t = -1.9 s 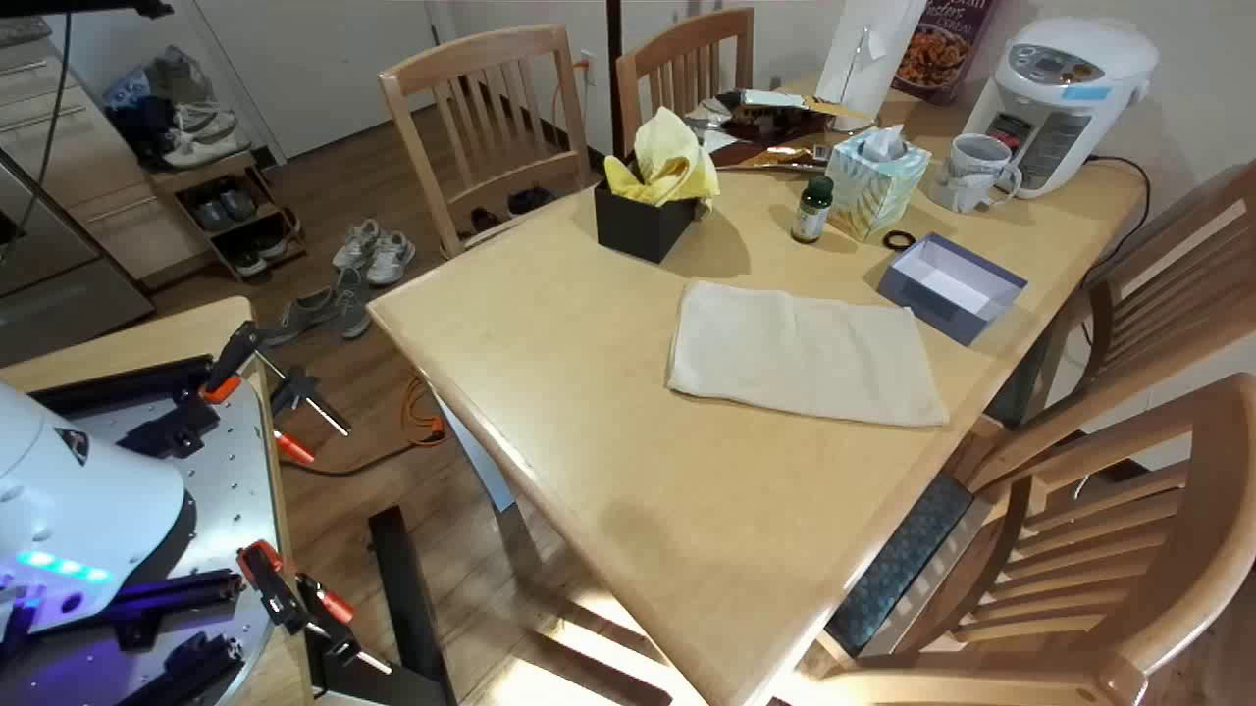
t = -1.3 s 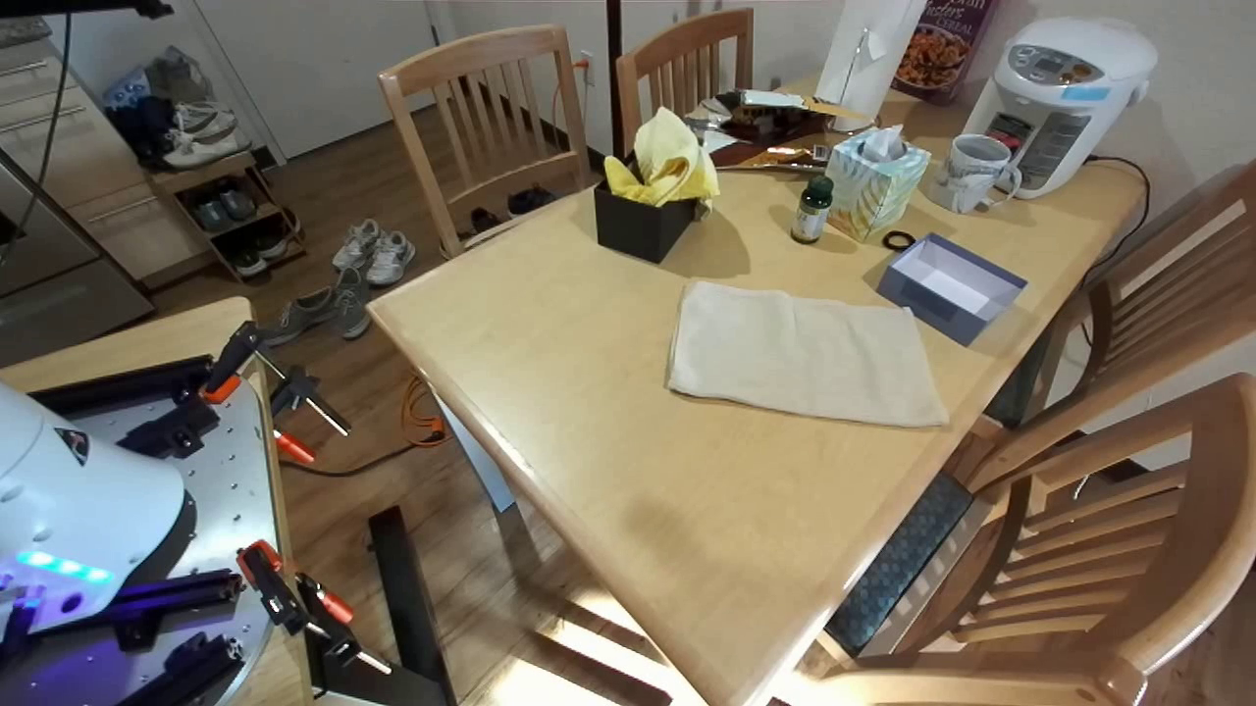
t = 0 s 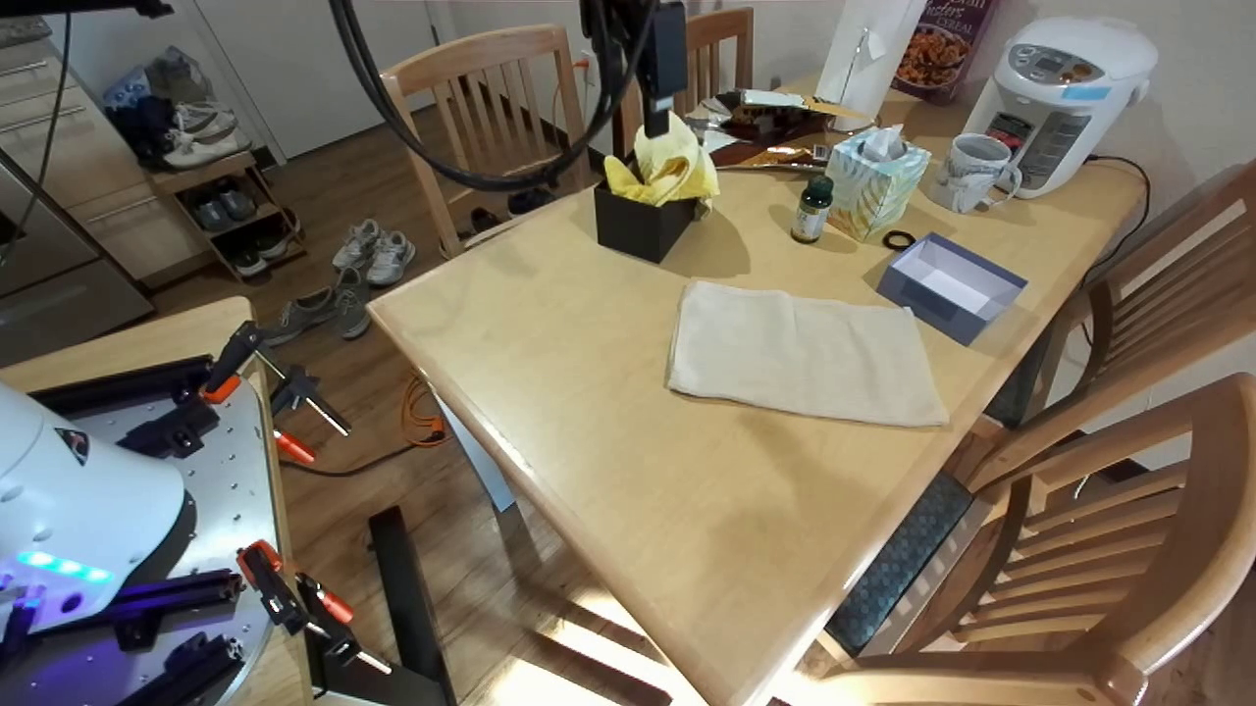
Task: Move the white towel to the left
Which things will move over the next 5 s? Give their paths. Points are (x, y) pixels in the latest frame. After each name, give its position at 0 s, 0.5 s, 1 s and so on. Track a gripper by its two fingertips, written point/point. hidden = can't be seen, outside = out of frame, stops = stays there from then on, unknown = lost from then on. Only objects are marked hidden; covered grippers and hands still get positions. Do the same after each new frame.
gripper: (655, 134)/(616, 97) (676, 193)/(643, 150) (661, 154)/(634, 106) (676, 136)/(641, 90) (688, 137)/(649, 89) (719, 182)/(685, 132) (778, 206)/(739, 163) (760, 221)/(720, 182) (747, 277)/(712, 236) (748, 319)/(715, 277) (746, 341)/(716, 299)

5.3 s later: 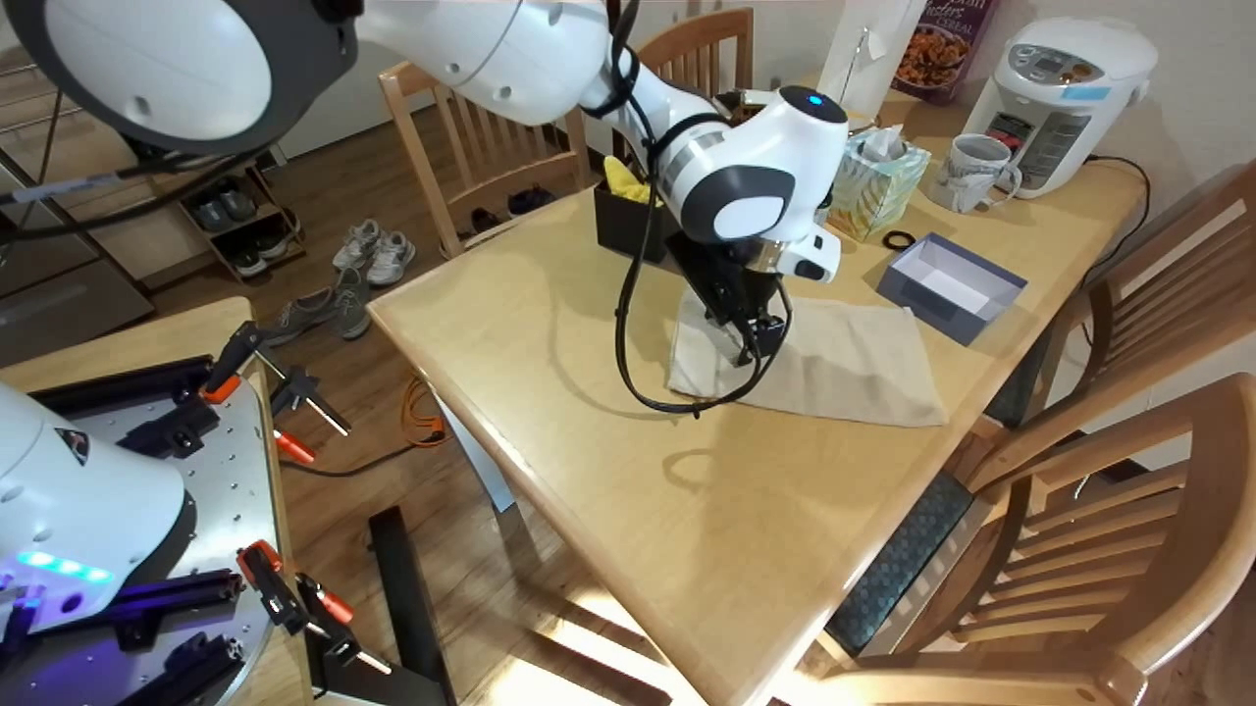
white towel: (805, 353) (804, 353) (799, 349) (799, 349) (799, 349) (799, 349) (799, 349) (799, 349) (798, 349) (791, 348) (776, 347)
gripper: (743, 361)/(713, 319) (739, 358)/(718, 327) (708, 322)/(701, 313) (667, 334)/(661, 325) (682, 348)/(660, 316) (688, 345)/(653, 303) (695, 344)/(657, 303) (695, 341)/(657, 301) (694, 370)/(660, 332) (685, 358)/(668, 339) (657, 363)/(657, 363)

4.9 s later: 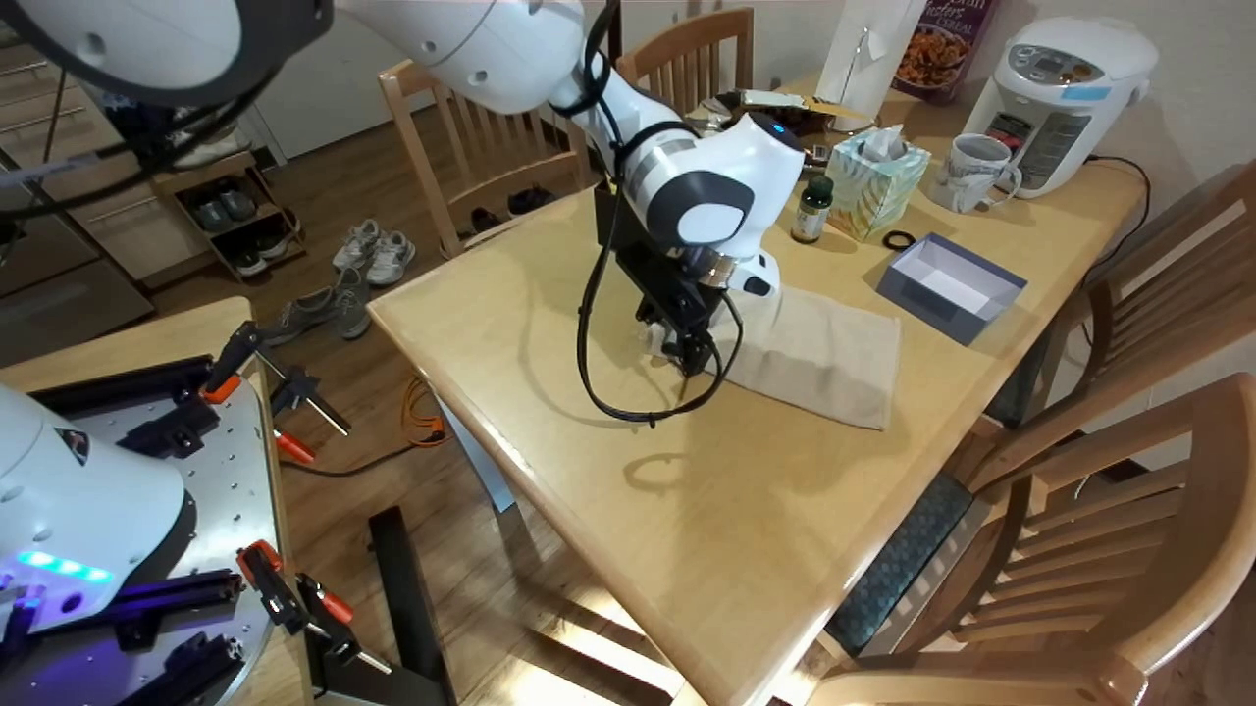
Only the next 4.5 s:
white towel: (779, 347) (752, 350) (711, 345) (651, 327) (598, 315) (568, 304) (549, 298) stops
gripper: (660, 360)/(659, 359) (629, 379)/(629, 379) (600, 340)/(600, 340) (531, 305)/(531, 305) (488, 290)/(488, 290) (463, 265)/(463, 265) (443, 265)/(443, 264) (444, 276)/(441, 254) (436, 290)/(432, 249) (390, 283)/(390, 248)

